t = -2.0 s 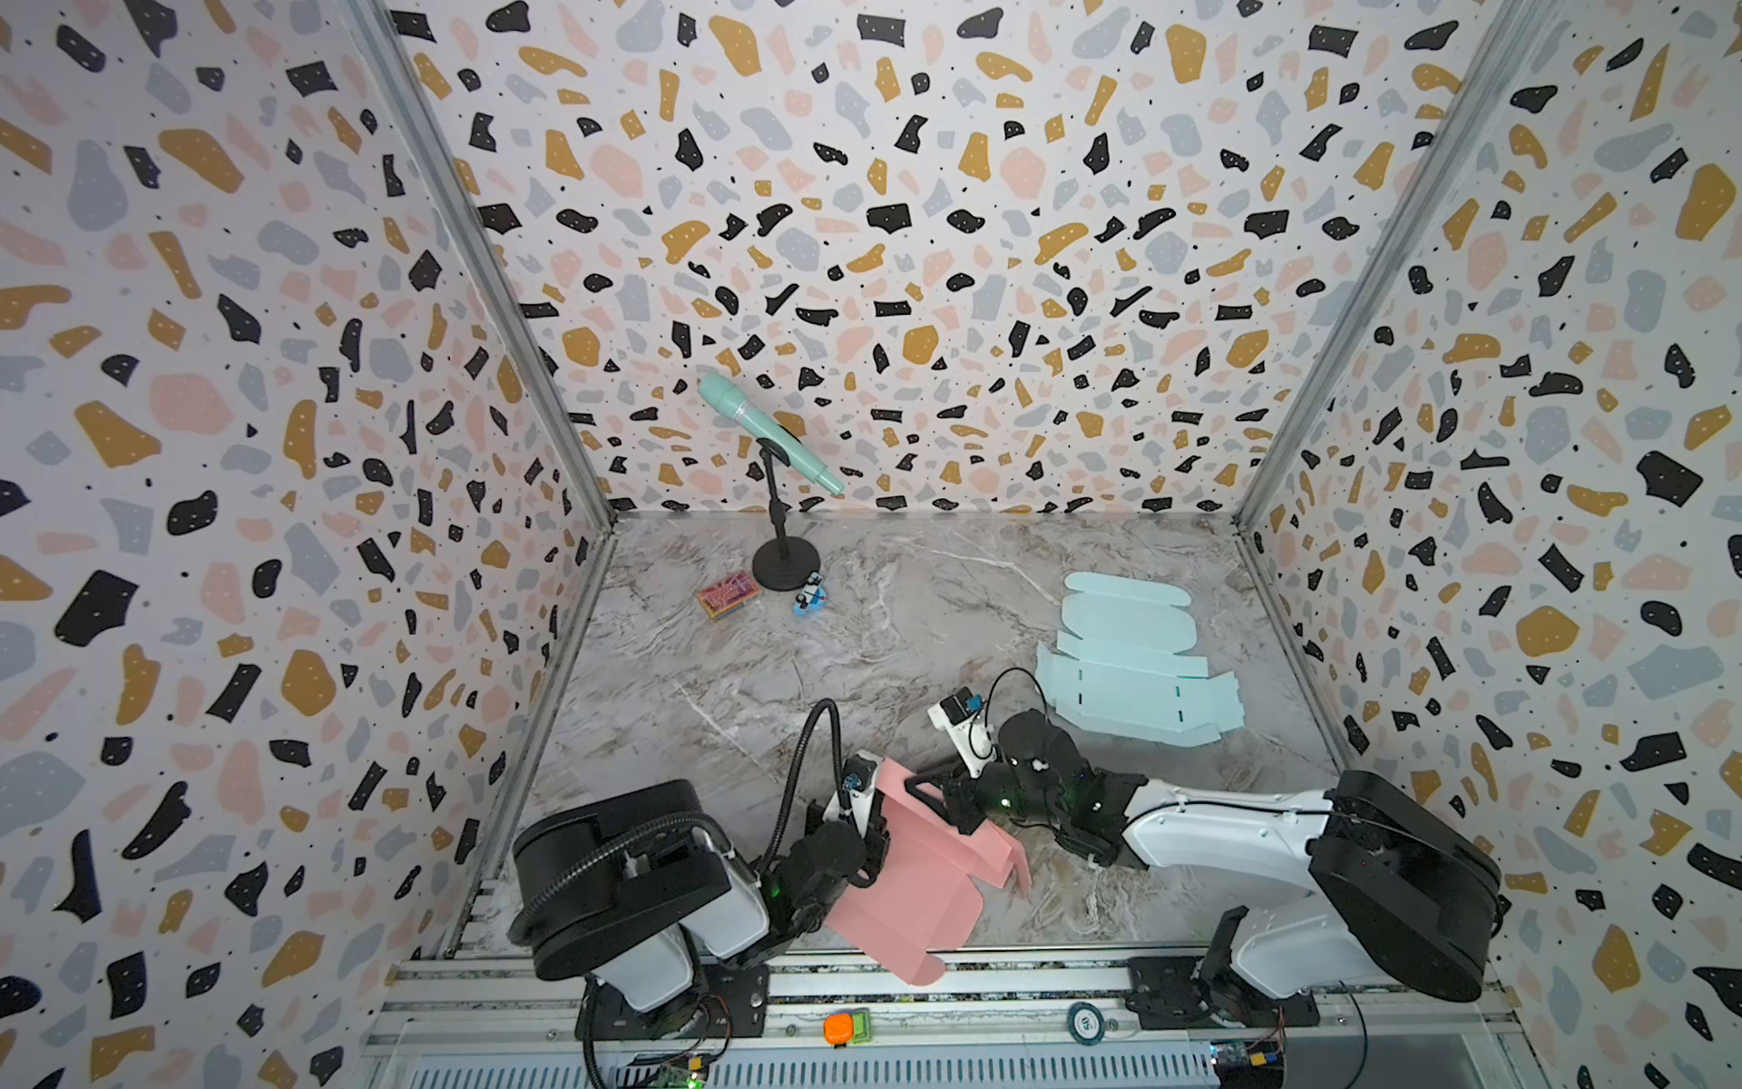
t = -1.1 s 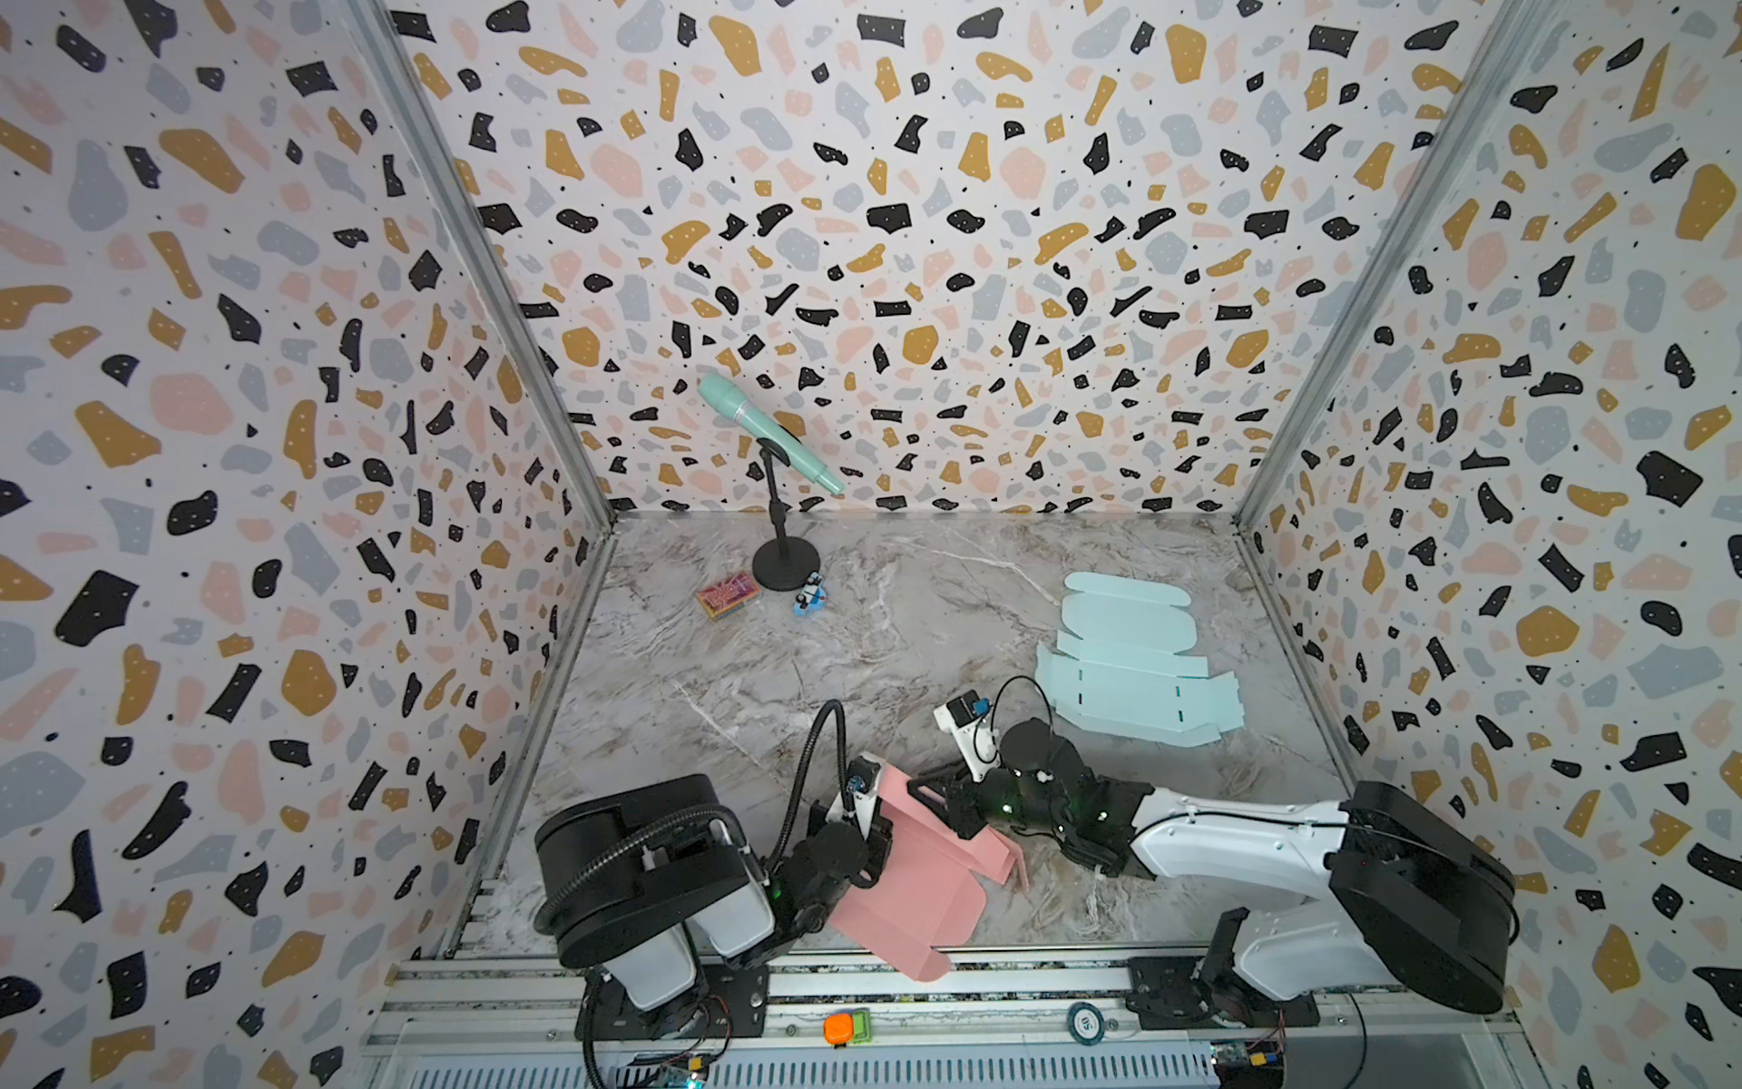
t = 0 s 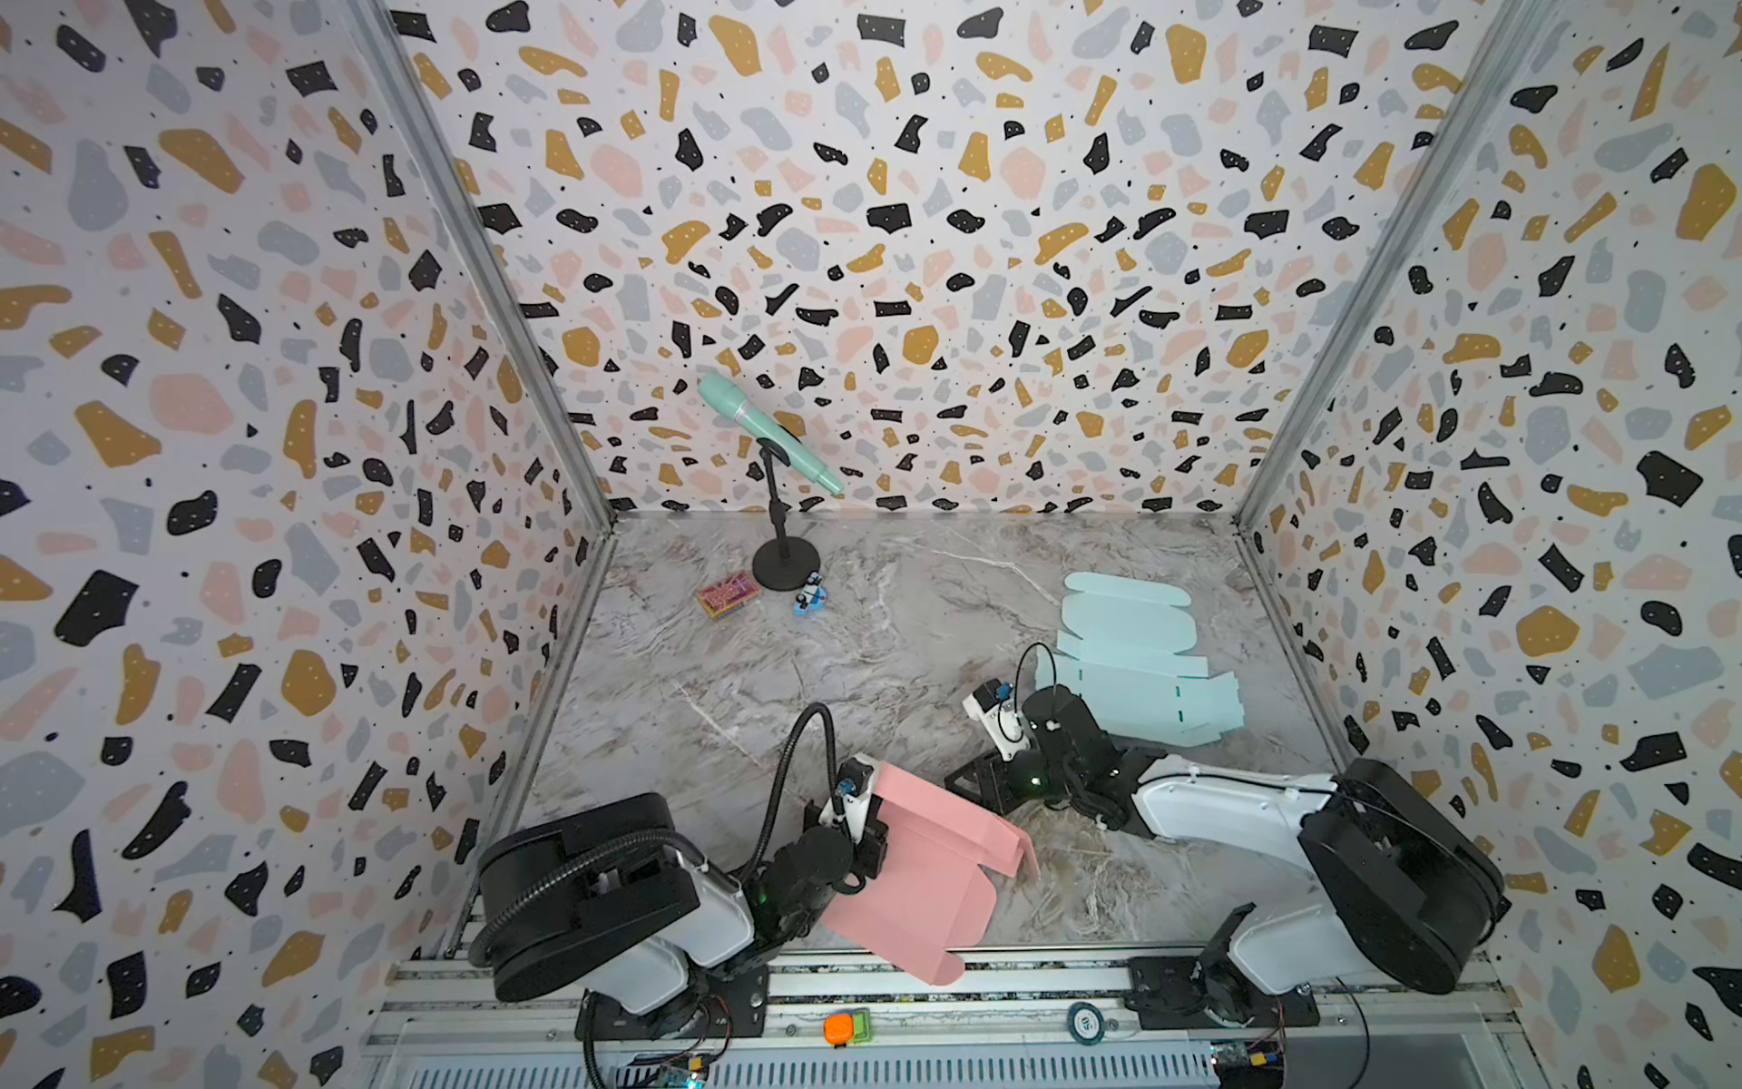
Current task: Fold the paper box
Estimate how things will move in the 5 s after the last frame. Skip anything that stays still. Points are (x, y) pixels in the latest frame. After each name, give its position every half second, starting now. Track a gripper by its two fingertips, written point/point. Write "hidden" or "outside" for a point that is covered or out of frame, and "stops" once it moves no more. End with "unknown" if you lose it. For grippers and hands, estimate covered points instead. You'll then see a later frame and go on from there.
pink paper box: (925, 871) (913, 881) (923, 877) (923, 874) (925, 870) (919, 847) (915, 837) (915, 834) (915, 833) (904, 811) (890, 784)
robot's left gripper: (879, 785)/(883, 787) (878, 790)/(882, 793) (875, 790)/(884, 795) (878, 782)/(886, 786) (880, 781)/(884, 783) (869, 761)/(873, 761) (852, 760)/(856, 760) (851, 759)/(855, 759) (850, 760)/(854, 760) (833, 746)/(837, 745) (803, 726)/(806, 725)
robot's right gripper: (945, 779)/(960, 772) (913, 798)/(925, 788) (929, 777)/(942, 768) (938, 771)/(952, 762) (959, 758)/(974, 748) (976, 762)/(993, 749) (975, 769)/(985, 762) (993, 764)/(993, 763) (974, 764)/(975, 764) (968, 762)/(968, 761) (1011, 796)/(1012, 795)

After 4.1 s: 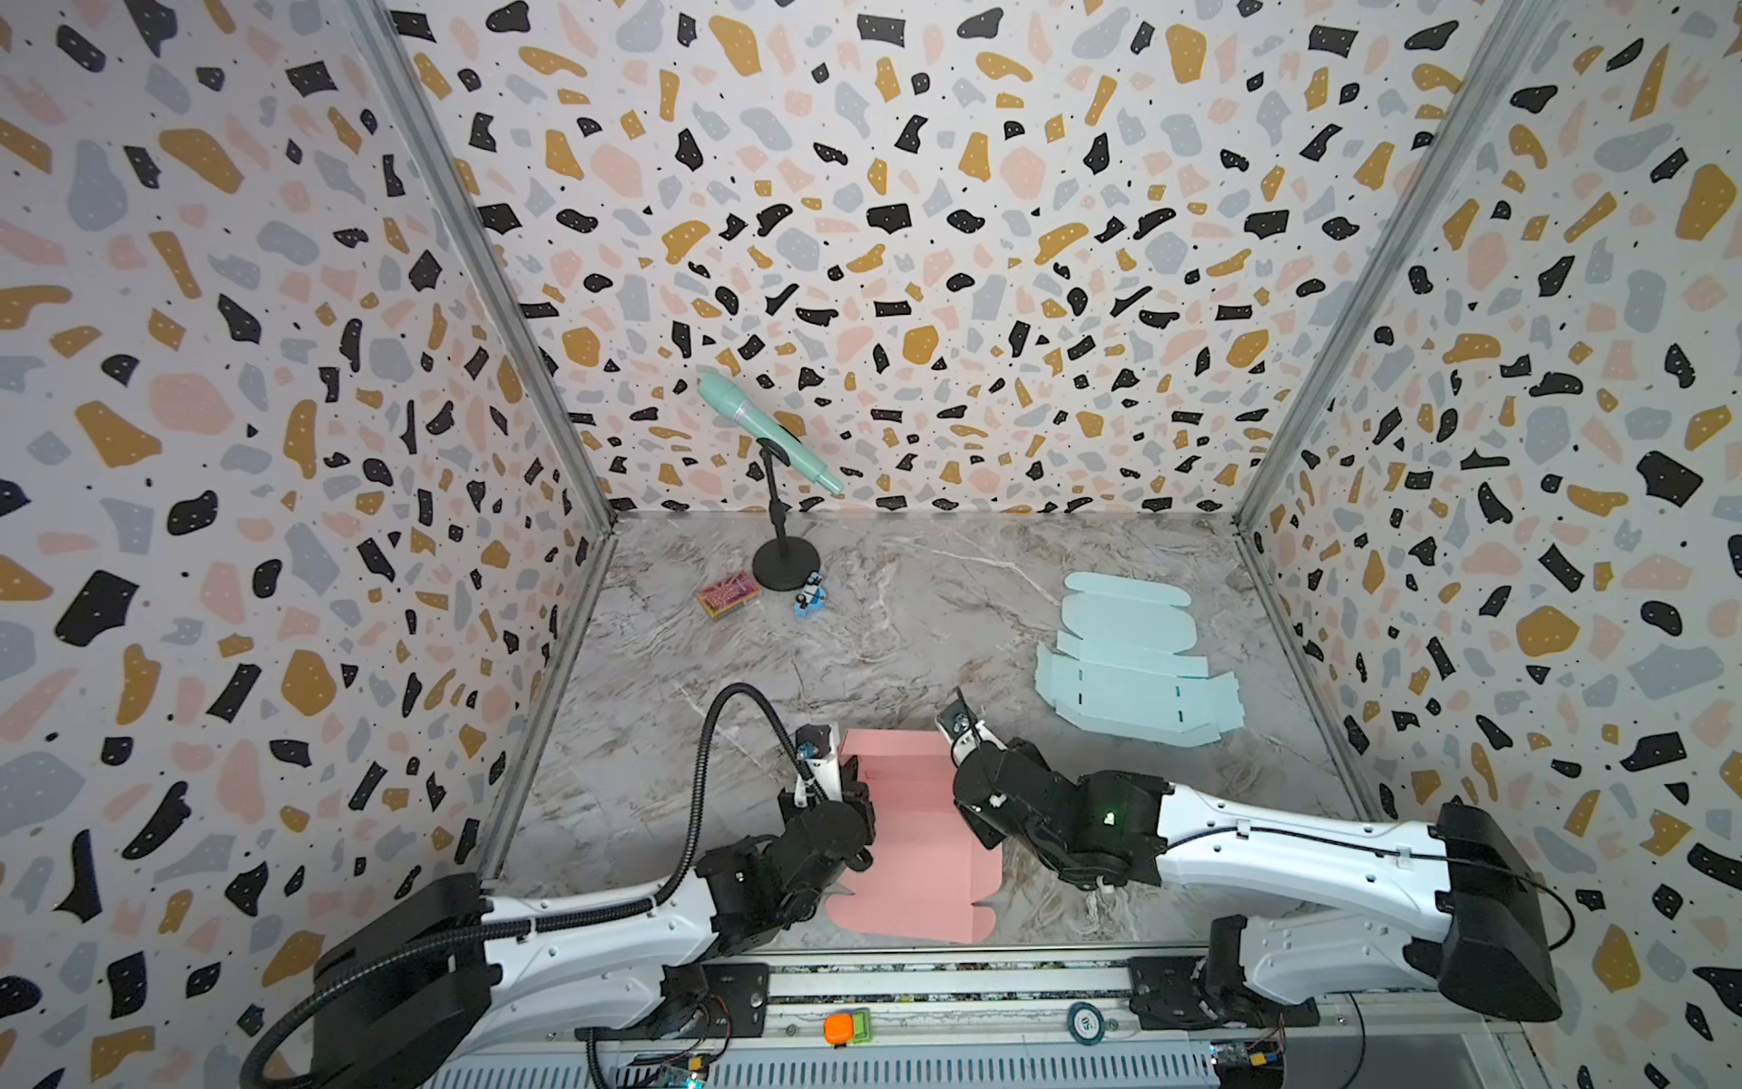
pink paper box: (915, 833) (901, 806) (887, 779) (917, 795) (923, 800) (928, 790) (920, 781) (911, 788) (902, 794) (893, 800) (893, 816)
robot's left gripper: (851, 760)/(854, 760) (824, 742)/(828, 741) (812, 726)/(815, 725) (851, 723)/(854, 723) (854, 721)/(857, 721) (854, 721)/(857, 721) (847, 720)/(850, 720) (840, 723)/(843, 723) (834, 730)/(837, 730) (822, 736)/(825, 736) (826, 742)/(829, 742)
robot's right gripper: (968, 763)/(969, 763) (978, 770)/(978, 769) (1018, 789)/(1018, 788) (1022, 784)/(1023, 784) (999, 781)/(999, 780) (979, 738)/(979, 738) (978, 731)/(978, 731) (976, 740)/(982, 736) (977, 760)/(999, 740) (1009, 755)/(1032, 732) (988, 760)/(1008, 738)

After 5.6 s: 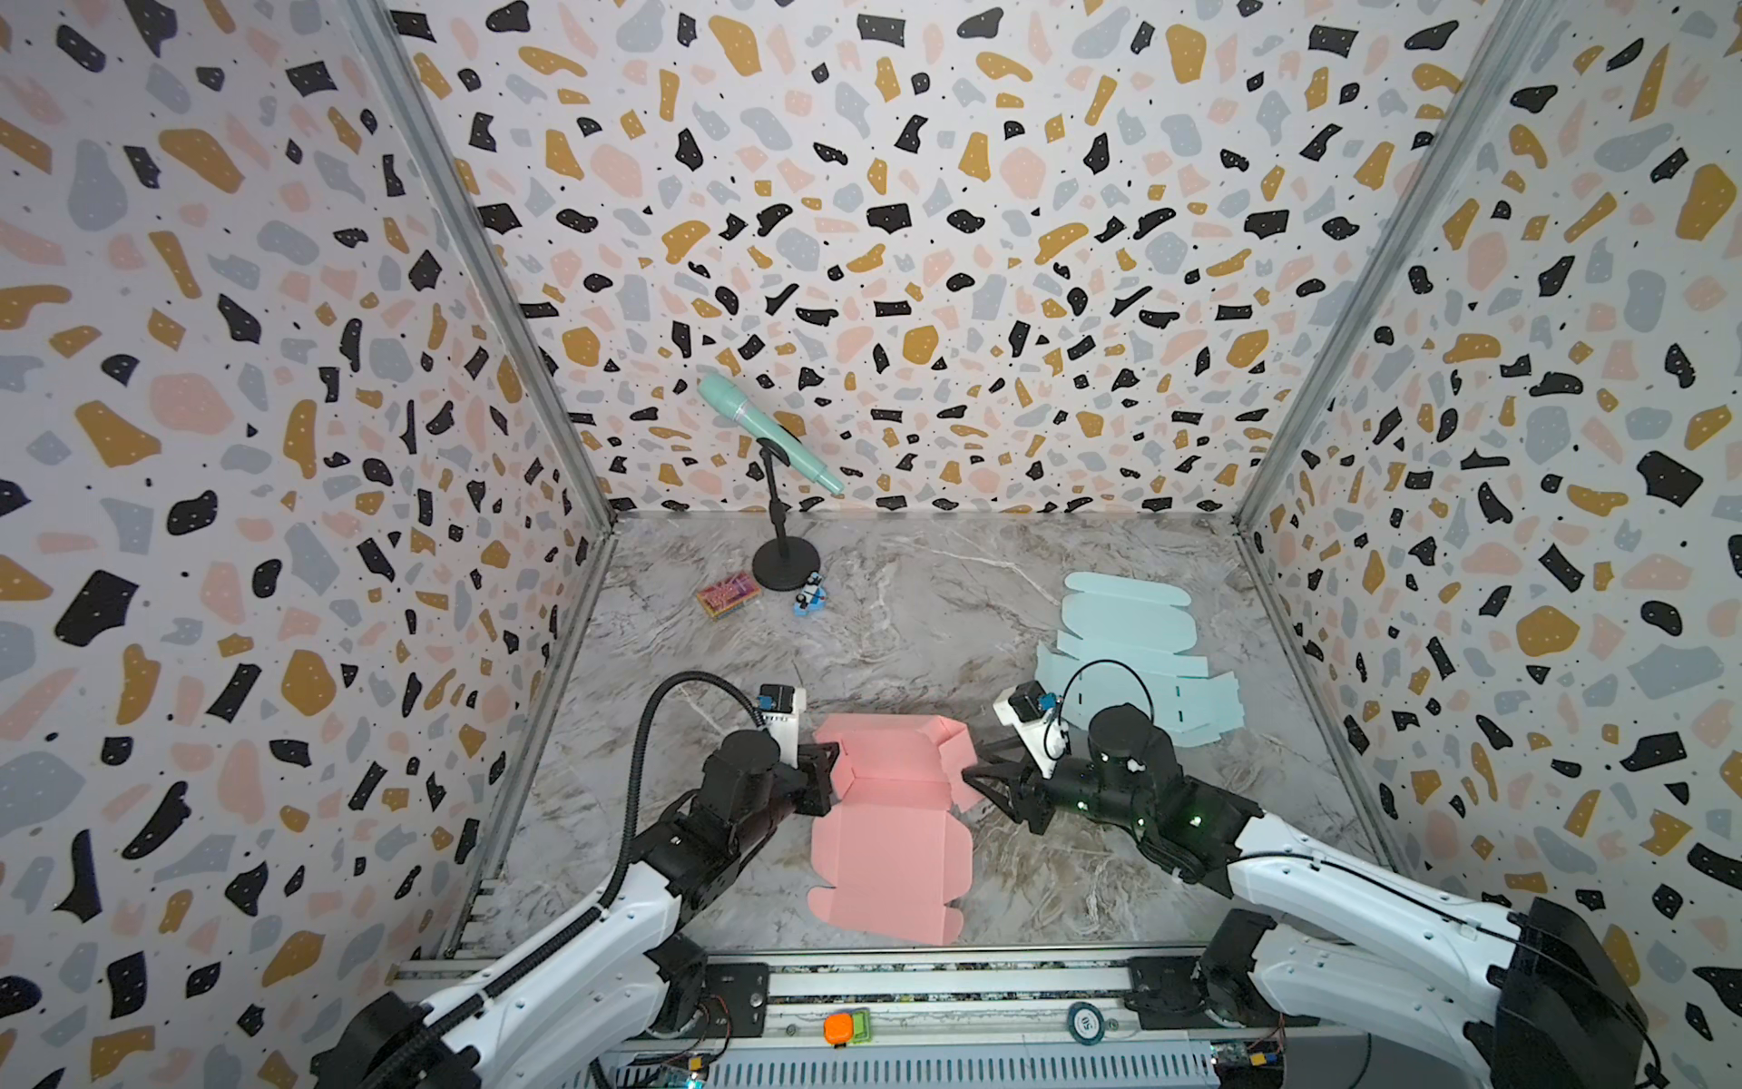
pink paper box: (893, 825) (888, 818) (882, 811) (882, 806) (882, 807) (884, 808) (889, 809) (896, 802) (903, 794) stops
robot's right gripper: (964, 770)/(979, 751) (936, 768)/(954, 749) (925, 757)/(939, 744) (909, 746)/(930, 731) (915, 750)/(937, 737) (914, 744)/(935, 732) (912, 721)/(933, 709) (926, 707)/(932, 705) (928, 704)/(937, 699) (937, 701)/(941, 699) (923, 723)/(952, 707)

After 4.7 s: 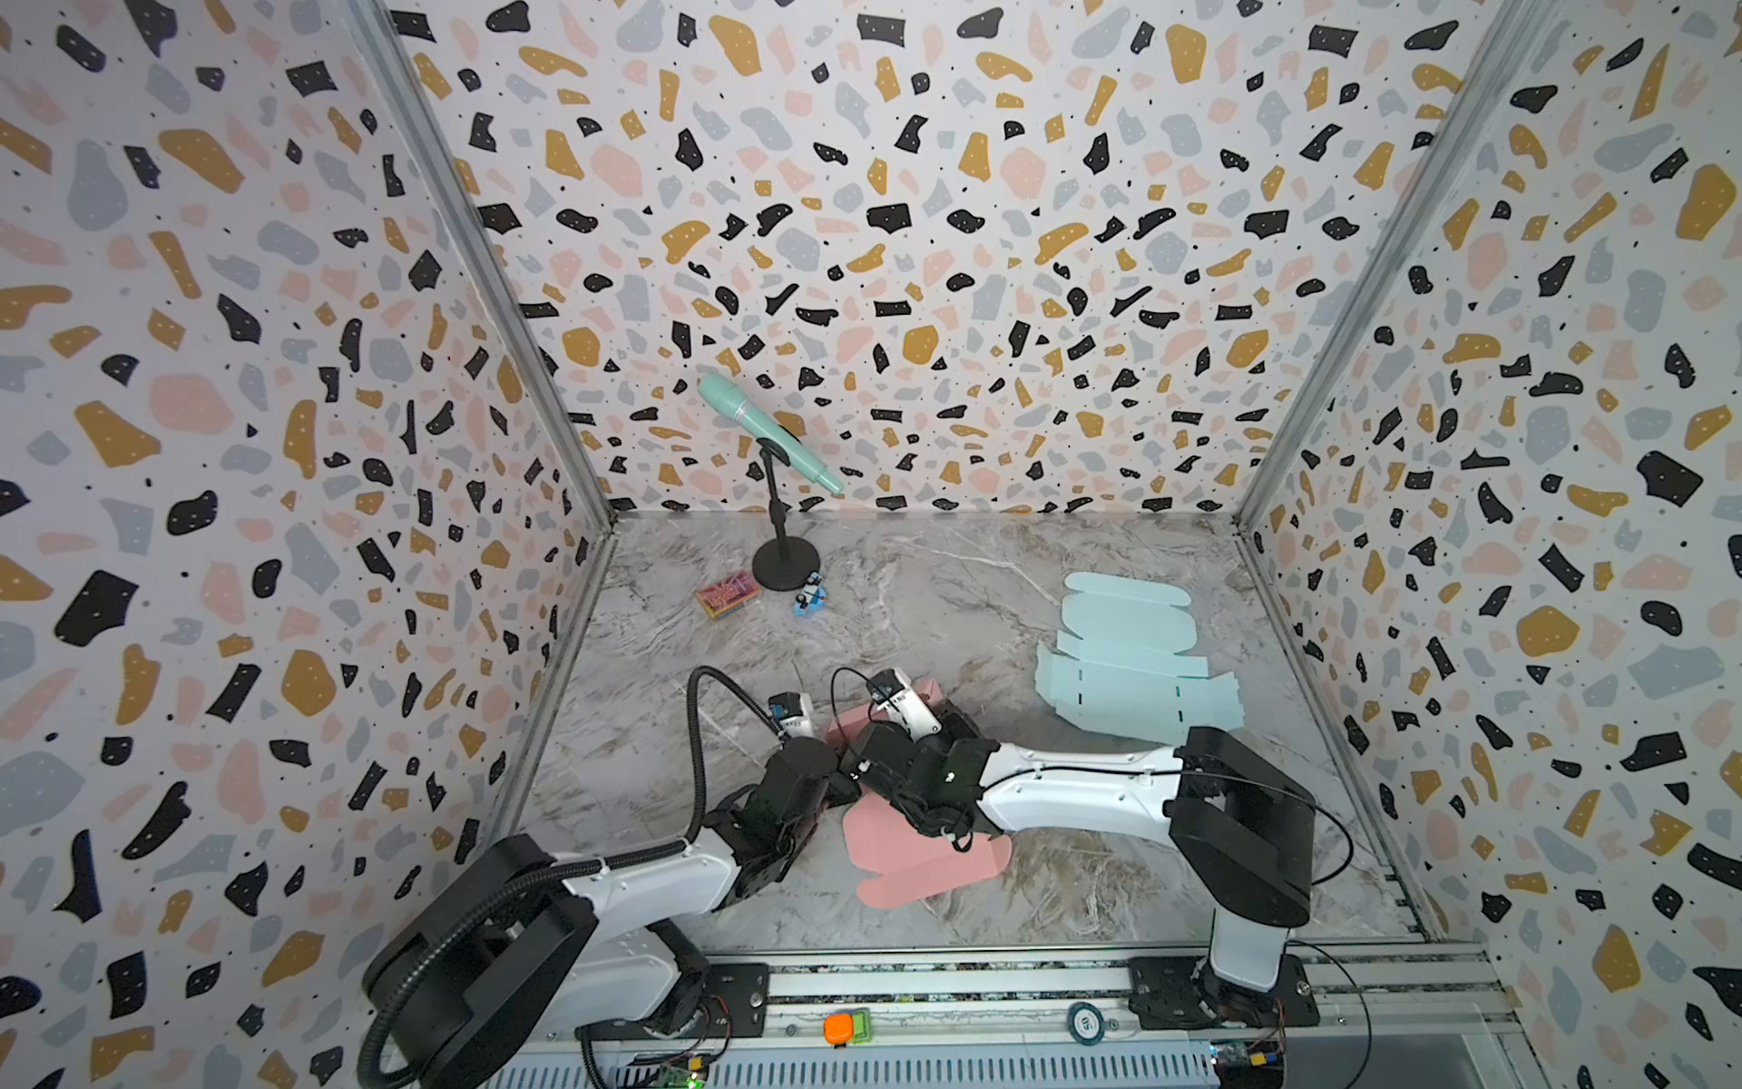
pink paper box: (909, 795) (912, 795) (905, 815) (902, 831) (906, 834) (910, 830) (912, 828) (911, 819) (910, 811) (910, 798) (914, 783)
robot's left gripper: (845, 749)/(848, 748) (846, 744)/(849, 743) (843, 738)/(846, 738) (874, 749)/(877, 750) (878, 747)/(881, 748) (873, 747)/(882, 751) (861, 742)/(888, 753) (849, 755)/(885, 764) (833, 763)/(874, 769) (809, 778)/(860, 778) (814, 816)/(864, 806)
robot's right gripper: (935, 711)/(947, 704) (918, 731)/(960, 709) (940, 717)/(989, 692) (924, 746)/(967, 718) (924, 751)/(959, 726) (929, 745)/(954, 727) (936, 741)/(956, 727) (942, 737)/(960, 726) (962, 737)/(978, 728) (982, 750)/(998, 743) (987, 754)/(1003, 747)

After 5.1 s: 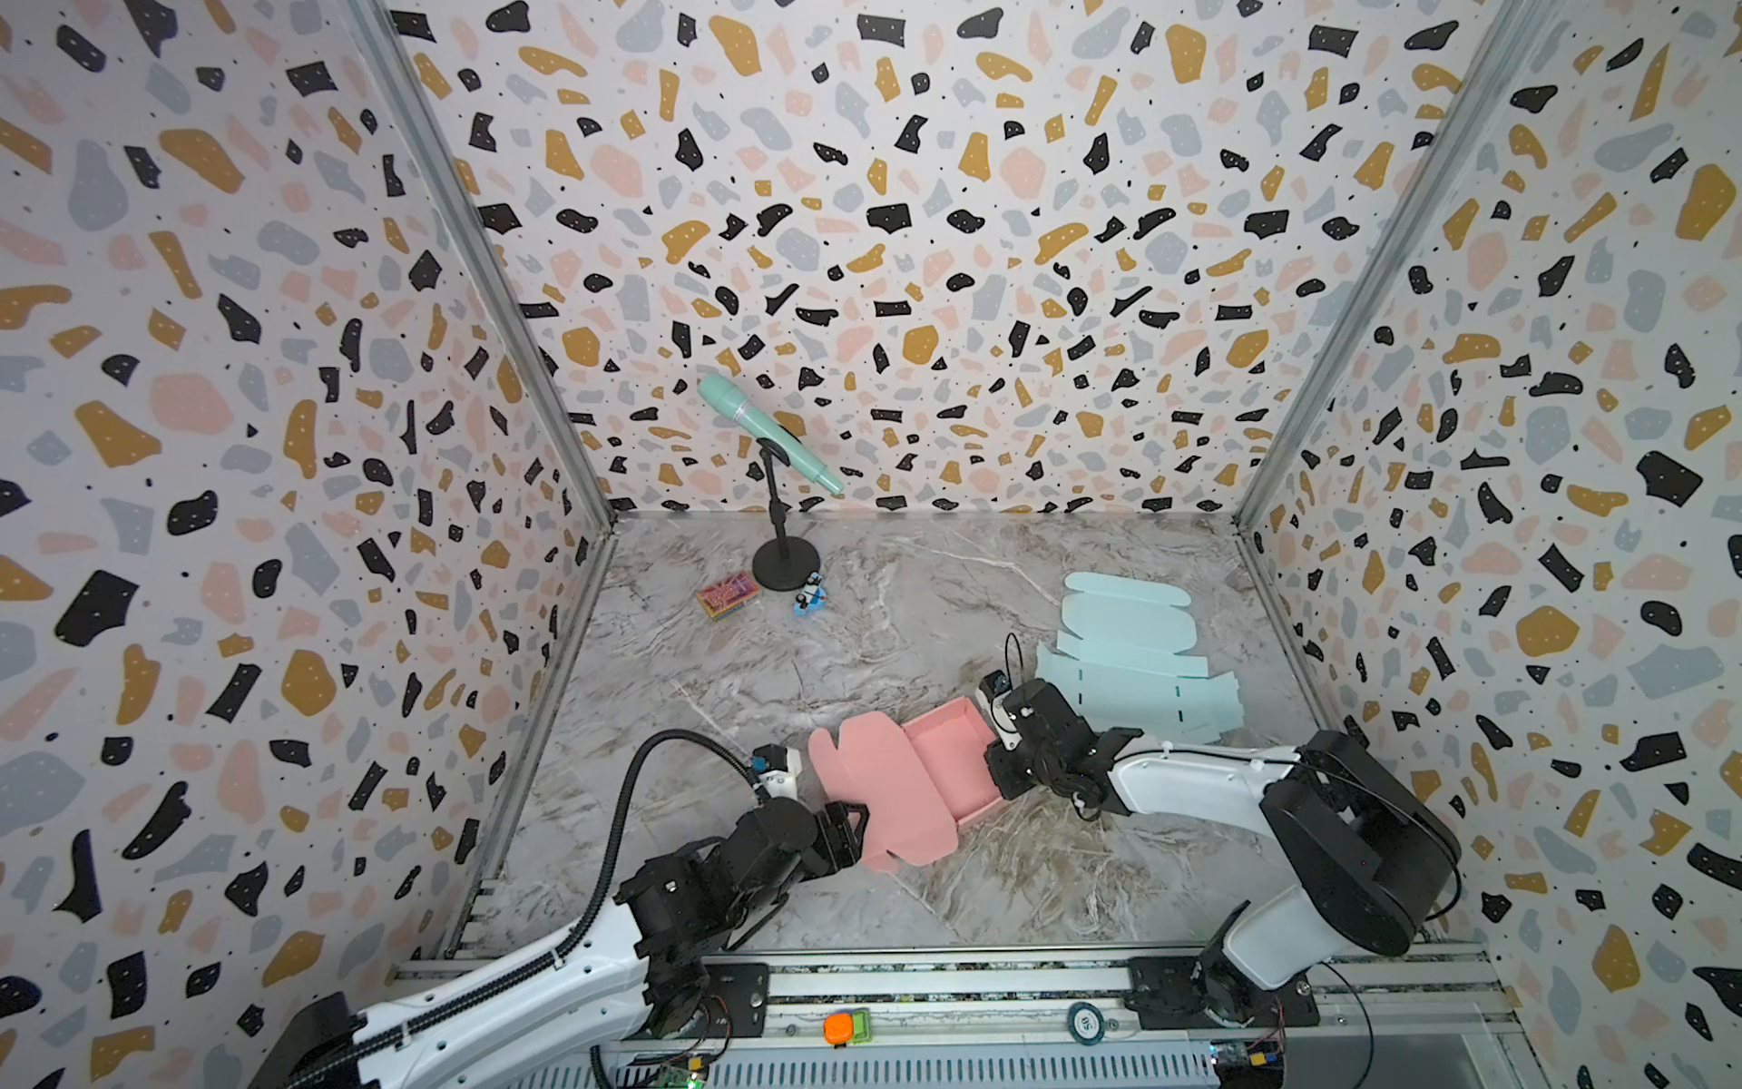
robot's left gripper: (817, 824)/(865, 811) (842, 819)/(866, 811) (855, 805)/(860, 803) (860, 790)/(861, 790) (868, 767)/(869, 768) (883, 764)/(884, 764) (890, 764)/(891, 765) (897, 763)/(898, 764) (889, 751)/(890, 752) (868, 732)/(886, 746) (814, 729)/(876, 751)
robot's right gripper: (987, 754)/(1002, 747) (986, 757)/(1001, 749) (982, 751)/(1005, 740) (996, 731)/(1031, 716) (998, 727)/(1036, 703) (966, 727)/(997, 685) (961, 718)/(979, 677) (954, 713)/(962, 686) (948, 717)/(950, 705) stops

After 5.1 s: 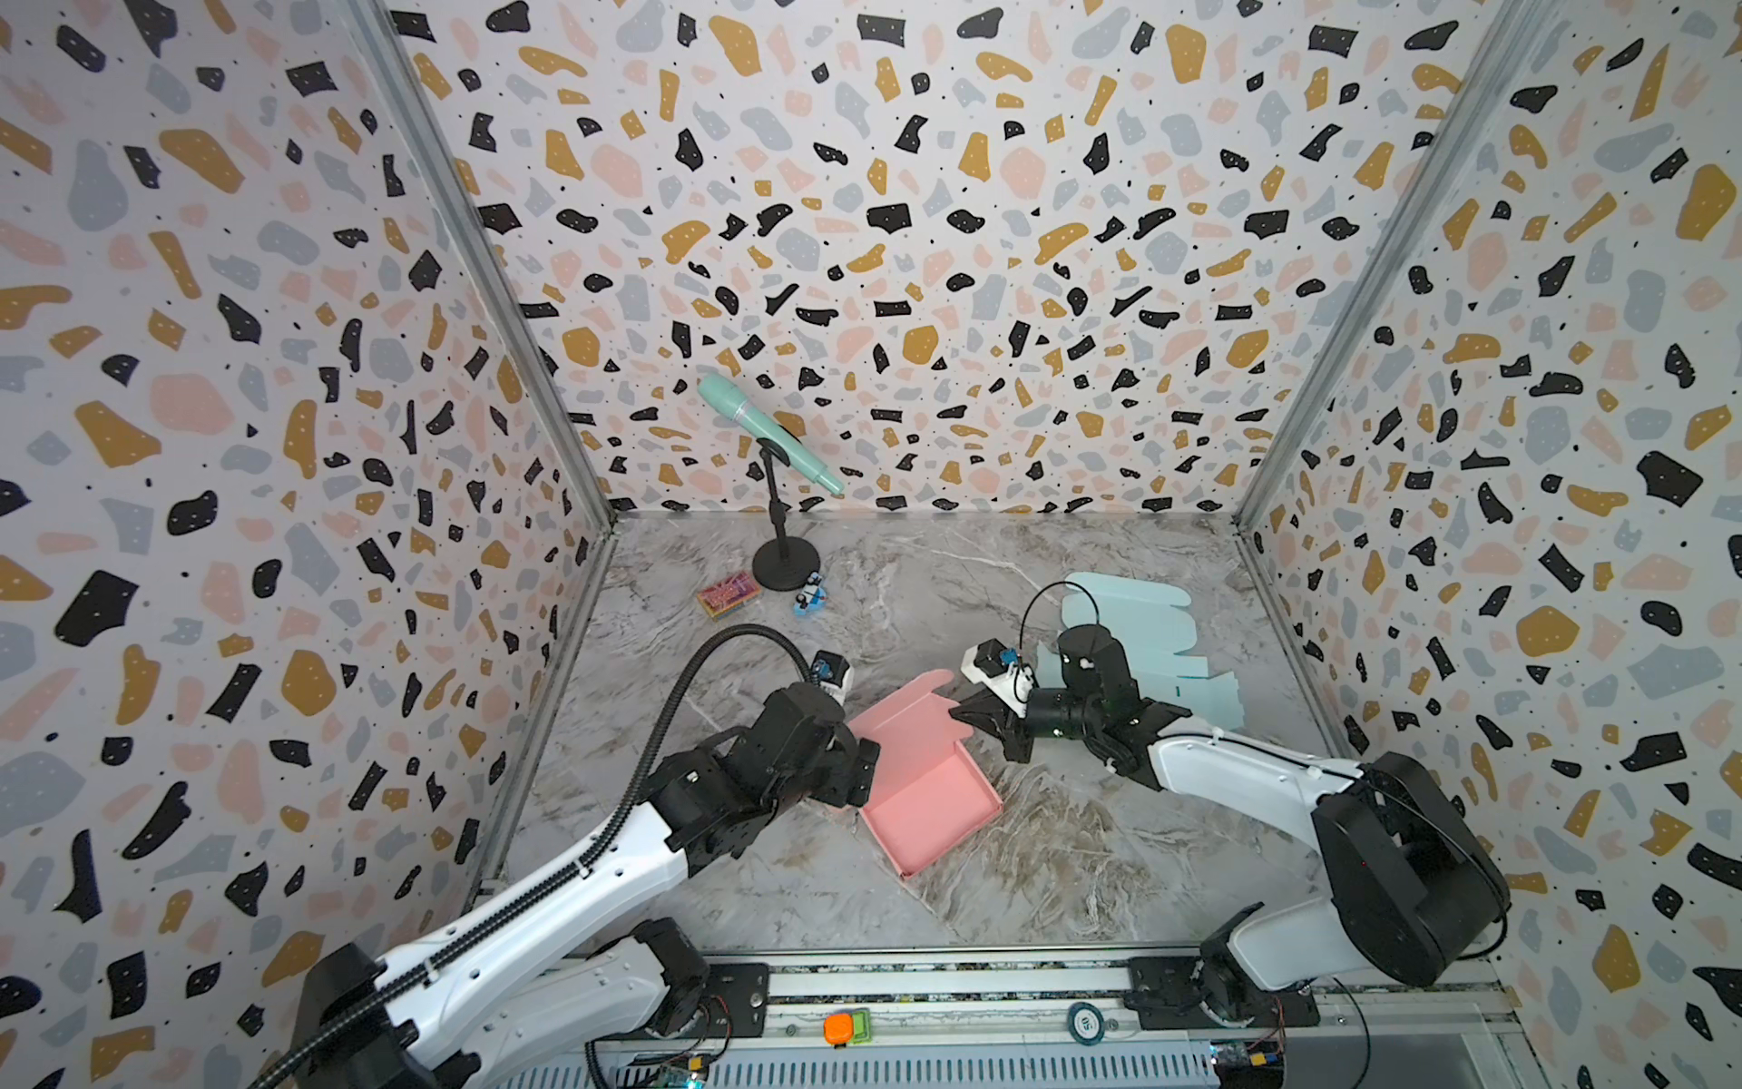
robot's left gripper: (813, 730)/(875, 750) (821, 744)/(876, 757) (838, 759)/(866, 765) (849, 760)/(853, 761) (844, 762)/(855, 765) (848, 763)/(850, 763) (844, 761)/(845, 761) (840, 753)/(841, 753) (847, 742)/(848, 743) stops
robot's right gripper: (952, 711)/(952, 709) (962, 712)/(962, 712) (971, 717)/(972, 716) (974, 714)/(974, 714) (976, 713)/(976, 712) (976, 713)/(976, 712) (965, 720)/(966, 719) (958, 731)/(959, 730) (962, 750)/(966, 745) (957, 745)/(963, 740) (942, 732)/(950, 726)

